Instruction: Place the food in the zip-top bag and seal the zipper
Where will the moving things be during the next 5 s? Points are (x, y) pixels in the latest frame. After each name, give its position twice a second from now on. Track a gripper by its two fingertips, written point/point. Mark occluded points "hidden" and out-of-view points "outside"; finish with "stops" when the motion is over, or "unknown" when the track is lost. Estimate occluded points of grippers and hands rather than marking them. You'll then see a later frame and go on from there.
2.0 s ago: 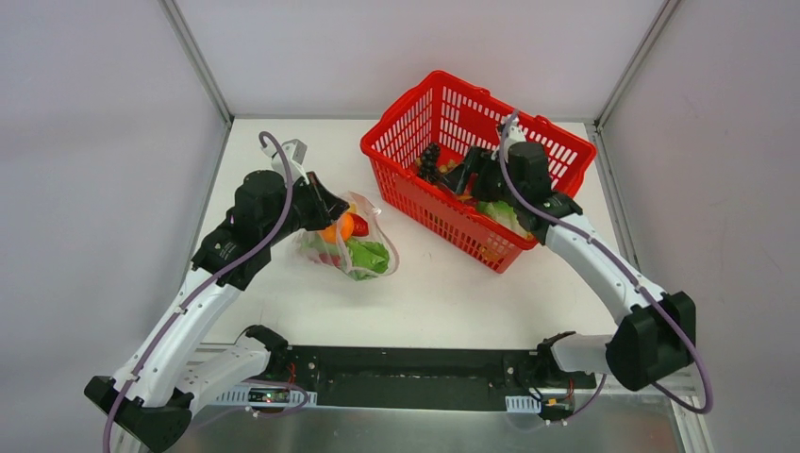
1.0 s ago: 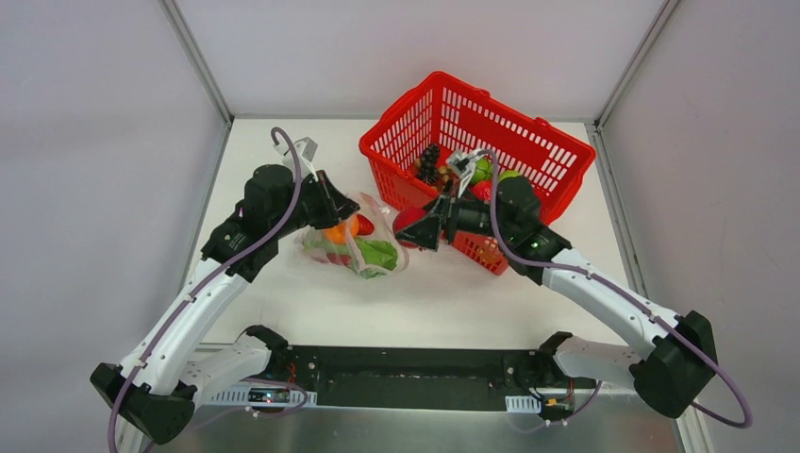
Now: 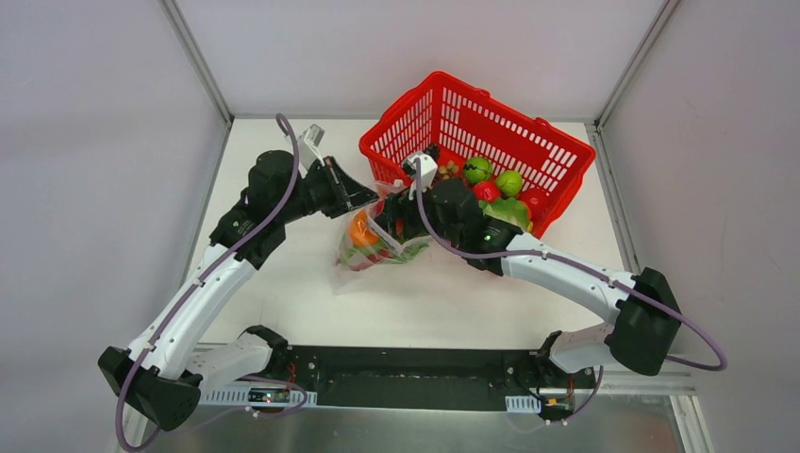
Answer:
clear zip-top bag: (376, 237) (382, 239) (386, 242) (389, 244) (389, 244) (384, 233) (374, 209) (374, 219) (385, 215) (403, 232) (421, 240)
red apple: (394, 218) (392, 214) (390, 212) (389, 210) (389, 210) (383, 203) (369, 189) (363, 199) (371, 195) (377, 226) (397, 237)
green lettuce: (395, 249) (399, 248) (403, 248) (405, 248) (405, 246) (400, 237) (389, 216) (391, 212) (399, 214) (422, 225) (441, 223)
orange fruit: (364, 229) (367, 232) (367, 237) (368, 239) (367, 239) (363, 234) (354, 224) (354, 235) (367, 233) (395, 259) (419, 266)
yellow pear: hidden hidden hidden hidden hidden hidden hidden hidden hidden (361, 233) (376, 261)
robot's left gripper: (379, 194)/(379, 194) (361, 192)/(361, 192) (357, 192)/(358, 192) (357, 192)/(358, 192) (356, 193)/(356, 193) (354, 195)/(354, 194) (360, 201)/(361, 201) (356, 197)/(361, 196) (337, 195)/(366, 198) (305, 187)/(342, 195) (354, 204)/(377, 224)
robot's right gripper: (369, 221)/(391, 208) (369, 215)/(395, 197) (379, 210)/(401, 193) (385, 217)/(403, 198) (409, 192)/(437, 184) (412, 203)/(412, 203) (385, 173)/(385, 173) (382, 177)/(382, 177) (386, 183)/(386, 183) (404, 194)/(404, 194) (416, 189)/(416, 189)

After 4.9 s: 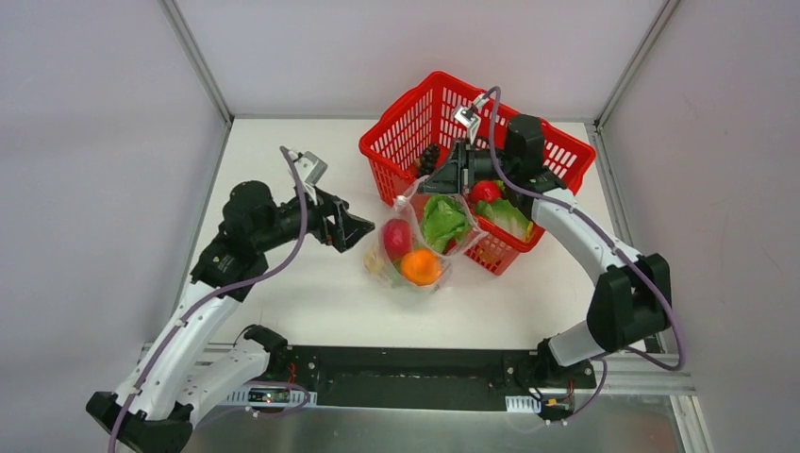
clear zip-top bag: (421, 240) (418, 238) (417, 239) (414, 240) (401, 235) (399, 243) (394, 254) (391, 258) stops
red apple: (398, 238) (393, 234) (391, 232) (388, 231) (379, 234) (374, 243) (369, 250) stops
green lettuce: (441, 224) (436, 219) (434, 219) (431, 220) (422, 218) (419, 234) (417, 242) (413, 246) stops
orange fruit: (420, 267) (410, 259) (408, 260) (405, 261) (402, 259) (400, 268) (395, 276) (391, 281) stops
yellow pear: (376, 262) (377, 256) (377, 255) (375, 255) (357, 258) (354, 259) (349, 262) (347, 264) stops
robot's left gripper: (350, 202)/(374, 222) (362, 190)/(387, 211) (387, 187)/(397, 208) (395, 201)/(395, 202) (382, 207)/(382, 207) (379, 217)/(379, 217) (376, 226)/(376, 227) (374, 233)/(374, 234) (373, 234)/(373, 234) (373, 233)/(373, 234) (370, 228)/(370, 228)
robot's right gripper: (417, 189)/(417, 189) (415, 186)/(415, 186) (414, 188)/(414, 188) (411, 192)/(411, 192) (411, 188)/(415, 183) (386, 217)/(390, 198) (375, 229)/(376, 206) (364, 228)/(364, 214) (362, 226)/(362, 221) (361, 226)/(361, 224) (367, 223)/(367, 223)

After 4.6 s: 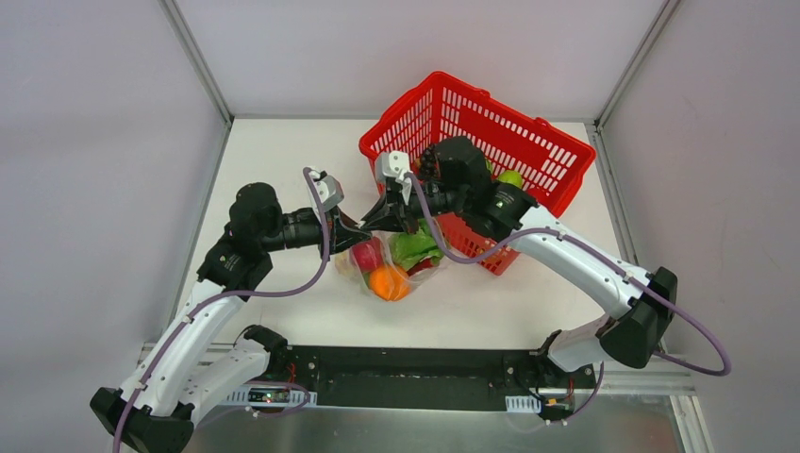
green lettuce: (412, 247) (411, 247) (408, 245) (403, 245) (393, 245) (395, 245) (401, 244) (406, 241) (408, 240) (406, 239) (400, 236)
yellow pear: (346, 264) (340, 264) (330, 267) (325, 271) (326, 272) (331, 268) (347, 268) stops
robot's left gripper: (373, 233)/(373, 233) (369, 226)/(369, 227) (366, 220)/(370, 228) (376, 229)/(376, 229) (363, 220)/(363, 221) (358, 215)/(358, 216) (348, 211)/(348, 212) (348, 210)/(353, 217) (365, 205)/(375, 233) (378, 218)/(378, 219) (359, 216)/(360, 217)
robot's right gripper: (361, 225)/(361, 225) (368, 222)/(368, 222) (375, 222)/(375, 222) (376, 223)/(376, 223) (378, 220)/(378, 220) (392, 223)/(392, 223) (405, 219)/(405, 219) (414, 225)/(414, 225) stops

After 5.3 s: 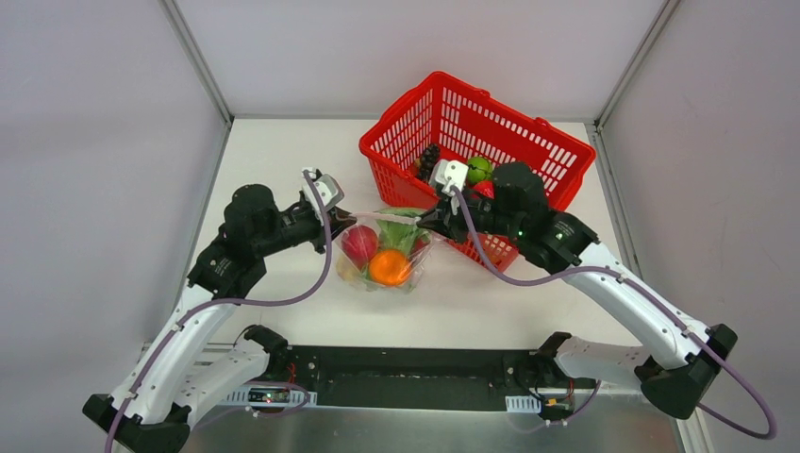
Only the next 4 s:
clear zip-top bag: (384, 250) (367, 237) (351, 223) (340, 216) (355, 240) (370, 265) (382, 285) stops
red apple: (360, 244) (344, 231) (329, 218) (320, 214) (341, 248) (362, 282) (380, 312) stops
red plastic basket: (475, 171) (475, 171) (475, 171) (475, 171) (475, 171) (475, 171) (476, 170) (482, 163) (487, 155)
green lettuce: (398, 234) (382, 221) (367, 208) (356, 202) (369, 227) (382, 252) (392, 273) stops
orange fruit: (389, 267) (373, 253) (357, 239) (346, 232) (358, 255) (370, 278) (380, 298) stops
yellow pear: (348, 268) (327, 257) (306, 246) (291, 239) (304, 251) (318, 264) (329, 274) stops
robot's left gripper: (354, 214)/(355, 214) (344, 213)/(344, 213) (340, 211)/(340, 212) (320, 159)/(321, 159) (344, 207)/(349, 212) (338, 229)/(359, 256) (319, 204)/(354, 216) (307, 208)/(345, 211) (284, 207)/(323, 198)
robot's right gripper: (420, 219)/(420, 219) (442, 217)/(442, 217) (439, 226)/(452, 205) (425, 209)/(441, 186) (435, 204)/(458, 183) (436, 196)/(461, 180) (407, 237)/(423, 228) (427, 211)/(448, 204) (478, 160)/(514, 160)

